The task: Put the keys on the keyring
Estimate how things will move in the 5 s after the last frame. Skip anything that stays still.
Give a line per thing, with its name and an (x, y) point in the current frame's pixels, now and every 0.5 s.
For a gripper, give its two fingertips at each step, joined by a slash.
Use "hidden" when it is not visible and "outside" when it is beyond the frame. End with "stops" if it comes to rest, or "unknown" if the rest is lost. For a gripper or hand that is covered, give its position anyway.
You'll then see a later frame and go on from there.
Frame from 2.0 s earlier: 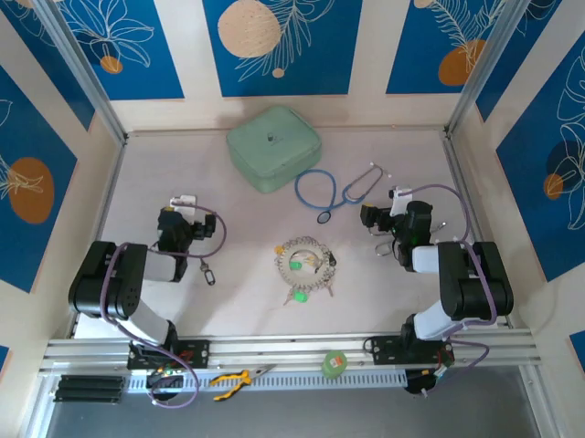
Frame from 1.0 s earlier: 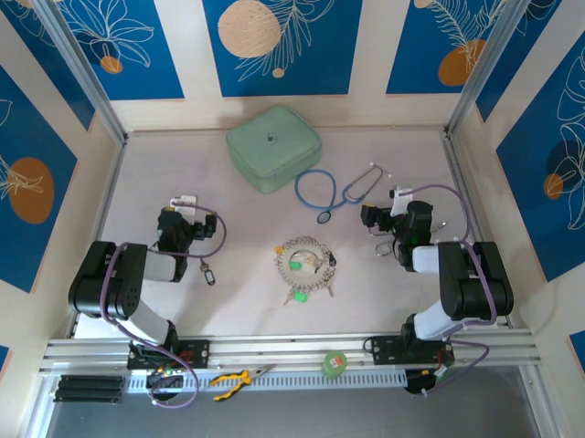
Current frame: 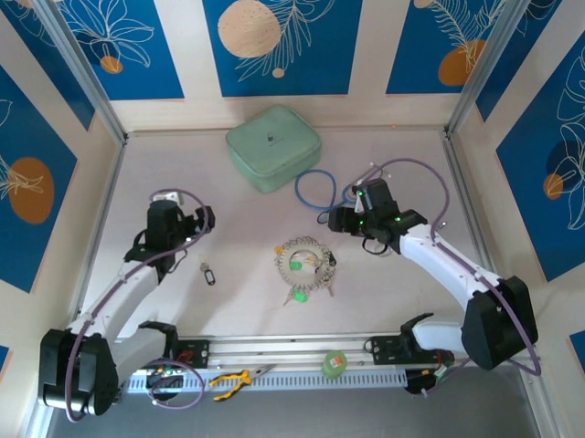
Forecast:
robot's left gripper: (178, 220)/(206, 212) (238, 247)/(264, 242) (258, 258)/(278, 253) (250, 252)/(269, 248) (250, 255)/(268, 251) (246, 252)/(264, 248) (246, 252)/(264, 248) (246, 252)/(264, 248) (245, 252)/(263, 248) stops
robot's right gripper: (335, 220)/(355, 222) (328, 256)/(340, 256) (323, 270)/(335, 268) (315, 281)/(325, 283) (310, 287)/(319, 290) (309, 289)/(317, 291) (307, 287)/(313, 289) (308, 287)/(313, 289) (310, 286)/(310, 286) (317, 285)/(318, 285) (315, 286)/(316, 286)

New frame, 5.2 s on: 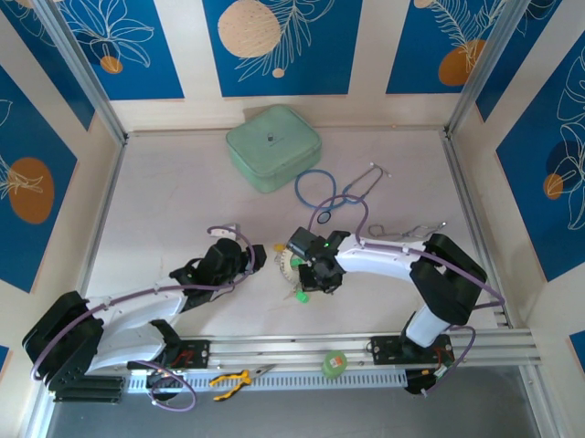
large metal keyring with keys: (306, 265) (306, 265) (304, 260) (295, 257) (283, 266) (281, 276) (284, 282) (284, 276) (282, 266) stops
robot's left gripper: (242, 252)/(260, 249) (242, 252)/(261, 249) (245, 241)/(263, 242) (264, 225)/(269, 231) (279, 239)/(280, 246) (285, 263)/(285, 267) (288, 261)/(288, 267) (282, 258)/(282, 258) (276, 249)/(276, 249) stops
robot's right gripper: (314, 286)/(316, 286) (313, 286)/(316, 285) (310, 274)/(310, 274) (306, 237)/(306, 236) (296, 252)/(296, 252) (292, 261)/(292, 261) (290, 264)/(290, 264) (297, 259)/(297, 246) (298, 252)/(299, 244) (292, 250)/(293, 246) (293, 252)/(294, 244)

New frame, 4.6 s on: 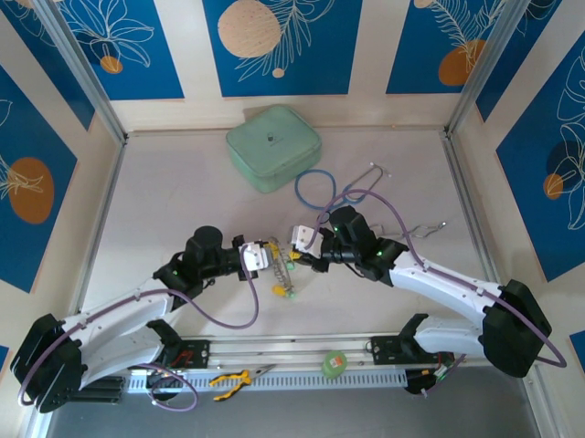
large metal keyring with keys: (282, 267) (283, 270) (283, 271) (283, 272) (282, 273) (281, 273) (270, 261) (235, 233) (201, 214) (188, 207) (184, 206)
robot's left gripper: (277, 250)/(277, 250) (277, 255)/(277, 255) (277, 257)/(277, 257) (278, 258)/(278, 258) (277, 255)/(278, 260) (277, 256)/(278, 258) (270, 250)/(270, 250) (228, 213)/(228, 213) (177, 198)/(177, 198) (167, 193)/(167, 193) (169, 191)/(169, 191)
robot's right gripper: (291, 252)/(292, 247) (291, 253)/(292, 244) (288, 262)/(288, 253) (285, 259)/(285, 253) (284, 258)/(284, 258) (282, 258)/(282, 257) (296, 251)/(300, 229) (268, 276)/(272, 260) (215, 289)/(219, 271) (211, 267)/(226, 261) (205, 268)/(220, 263)

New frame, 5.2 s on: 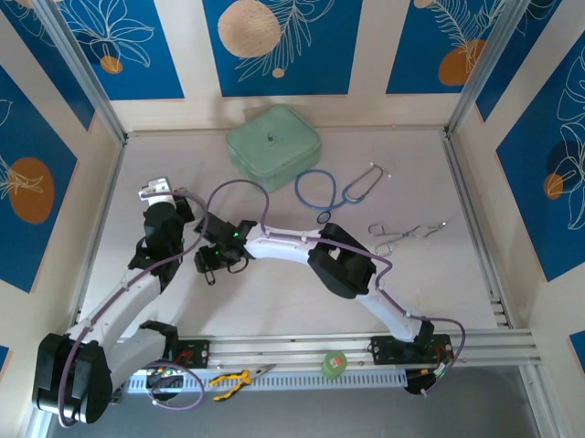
large metal keyring with keys: (185, 206) (186, 206) (205, 208) (239, 220) (261, 242) (283, 263) stops
key with black tag: (207, 273) (211, 276) (248, 276) (297, 267) (301, 261) (305, 255) (294, 250) stops
robot's left gripper: (169, 191)/(169, 191) (169, 191)/(169, 191) (181, 191)/(181, 191) (254, 217)/(254, 217) (271, 241)/(271, 241) (278, 248)/(278, 248) stops
robot's right gripper: (203, 266)/(216, 262) (207, 266)/(210, 265) (241, 271)/(241, 271) (314, 268)/(314, 268) (326, 255)/(326, 255) (308, 246)/(308, 246) (291, 245)/(291, 245) (284, 243)/(284, 242) (284, 244)/(284, 244) (287, 241)/(287, 241) (288, 240)/(294, 234)

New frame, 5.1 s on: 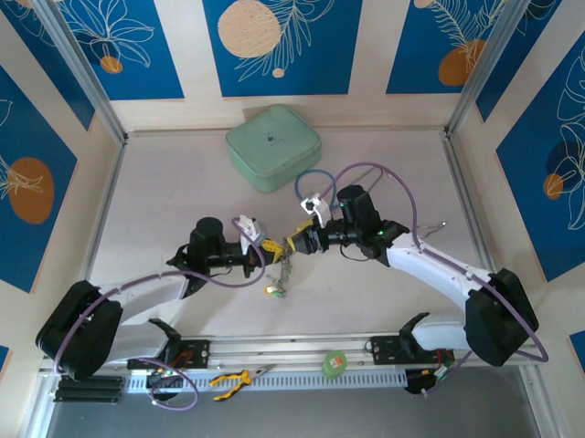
large metal keyring with keys: (284, 267) (284, 270) (284, 273) (284, 276) (284, 279) (284, 278) (283, 277) (281, 276) (282, 276) (287, 277) (292, 277)
key with black tag: (290, 248) (292, 254) (293, 259) (294, 263) (294, 263) (282, 267) (280, 266) (282, 263) (285, 262) (290, 264) (295, 266)
robot's left gripper: (282, 250)/(282, 250) (283, 253)/(283, 253) (285, 256)/(285, 256) (281, 248)/(282, 256) (280, 252)/(281, 262) (281, 259)/(281, 259) (282, 256)/(282, 256) (282, 256)/(282, 256) (284, 253)/(284, 253) (286, 253)/(286, 253) (282, 243)/(284, 258)
robot's right gripper: (290, 239)/(297, 231) (296, 253)/(298, 239) (289, 259)/(289, 254) (291, 259)/(291, 258) (289, 259)/(289, 259) (291, 261)/(291, 248) (291, 263)/(291, 252) (291, 257)/(291, 257) (290, 260)/(291, 249) (288, 254)/(288, 253) (291, 255)/(291, 255)

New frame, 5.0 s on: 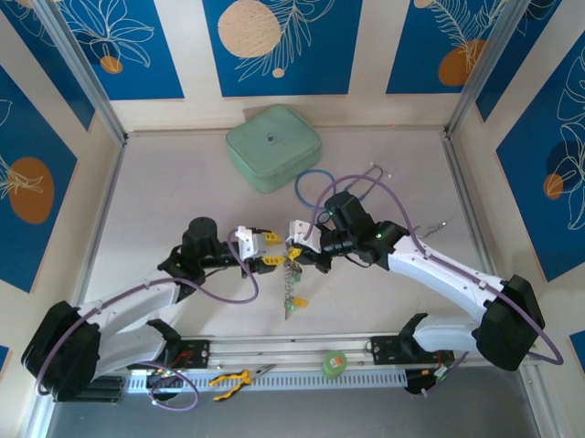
large metal keyring with keys: (292, 277) (290, 275) (291, 271) (290, 270) (288, 267) (289, 269) (289, 268) (290, 268) (288, 265) stops
robot's left gripper: (282, 243)/(284, 258) (287, 250)/(287, 257) (287, 252)/(287, 252) (287, 249)/(287, 249) (286, 248)/(286, 248) (283, 240)/(286, 252) (282, 241)/(284, 251) (283, 248)/(283, 248) (284, 246)/(284, 246) stops
robot's right gripper: (291, 255)/(291, 255) (290, 253)/(290, 253) (298, 248)/(299, 235) (291, 253)/(292, 242) (290, 248)/(290, 248) (291, 250)/(291, 249) (290, 246)/(290, 245) (288, 247)/(288, 247) (296, 244)/(297, 232) (295, 249)/(296, 236) (298, 250)/(300, 234)

